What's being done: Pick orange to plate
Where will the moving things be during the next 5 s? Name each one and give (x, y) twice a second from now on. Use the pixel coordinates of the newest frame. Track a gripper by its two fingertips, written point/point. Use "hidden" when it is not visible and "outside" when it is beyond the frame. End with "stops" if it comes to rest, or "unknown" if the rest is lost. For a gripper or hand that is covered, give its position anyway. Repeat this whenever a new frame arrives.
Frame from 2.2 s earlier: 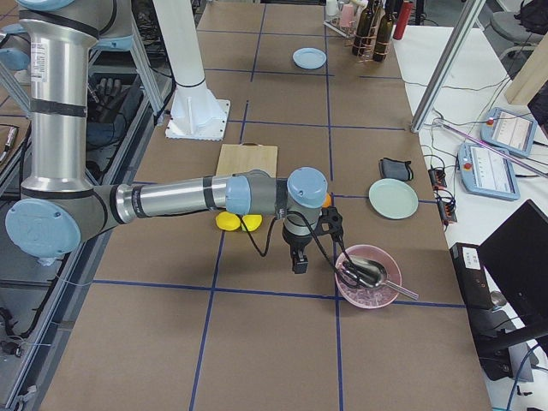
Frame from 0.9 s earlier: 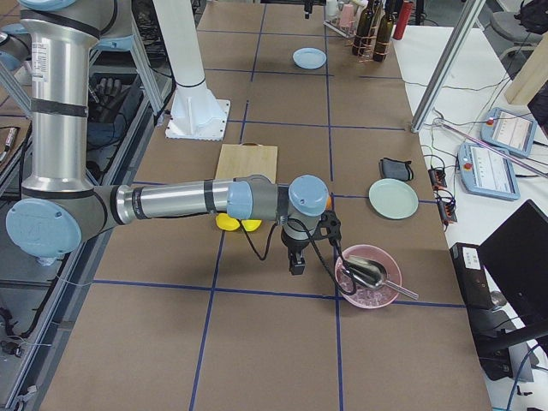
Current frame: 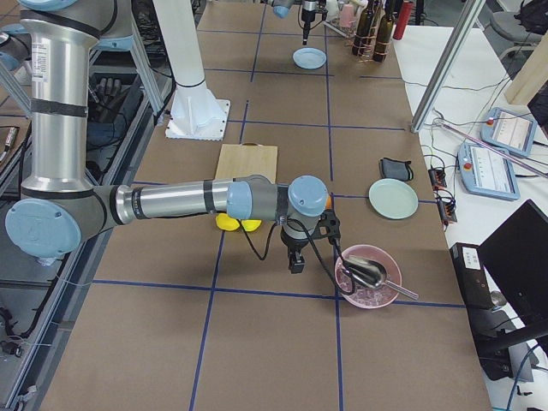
light blue plate: (309, 58) (309, 58) (309, 58) (309, 58) (311, 61) (313, 63) (309, 81) (304, 103) (301, 122) stops
left gripper: (296, 273)/(296, 267) (296, 272)/(296, 266) (296, 271)/(296, 265) (296, 270)/(296, 264) (297, 268)/(297, 262) (298, 265)/(298, 259) (300, 261)/(300, 255) (303, 257)/(303, 251) (306, 252)/(306, 246) (313, 225)/(313, 218) (319, 201)/(319, 193)
right gripper: (305, 45)/(305, 42) (305, 48)/(305, 45) (306, 51)/(306, 47) (306, 51)/(306, 48) (310, 52)/(310, 49) (313, 53)/(313, 50) (310, 70)/(310, 67) (305, 92)/(305, 89) (301, 110)/(301, 107) (303, 107)/(303, 103) (305, 103)/(305, 99)

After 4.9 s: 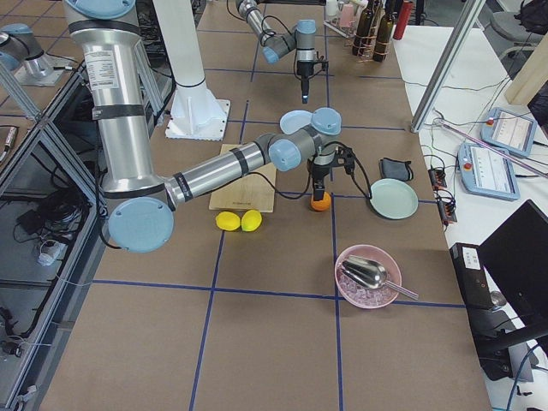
orange: (320, 201) (320, 201) (320, 201) (320, 201) (316, 172) (311, 137) (307, 120) (303, 121) (300, 122) hidden hidden
left gripper: (319, 200)/(319, 193) (322, 204)/(322, 194) (320, 208)/(320, 196) (318, 210)/(320, 197) (313, 181)/(315, 169) (307, 145)/(311, 135) (302, 128)/(307, 119) (298, 128)/(303, 119) (298, 130)/(303, 121) (310, 140)/(313, 132) (322, 149)/(323, 143)
right gripper: (305, 104)/(305, 99) (306, 102)/(306, 98) (307, 101)/(307, 97) (307, 101)/(307, 97) (311, 91)/(311, 87) (315, 79)/(315, 74) (317, 73)/(317, 69) (316, 73)/(316, 69) (317, 70)/(317, 65) (322, 50)/(322, 46) (327, 30)/(327, 27)

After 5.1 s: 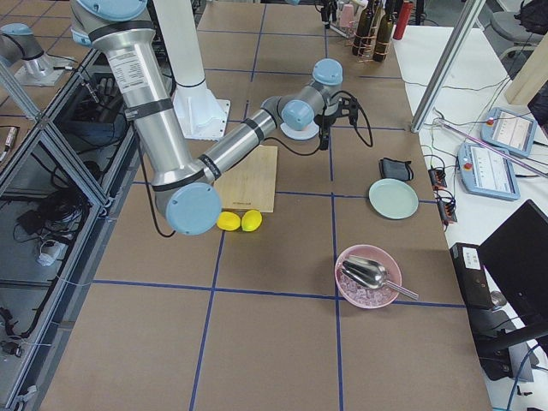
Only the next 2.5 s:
left gripper: (324, 150)/(325, 144) (327, 227)/(326, 221) (330, 269)/(328, 263) (334, 274)/(332, 268) stops

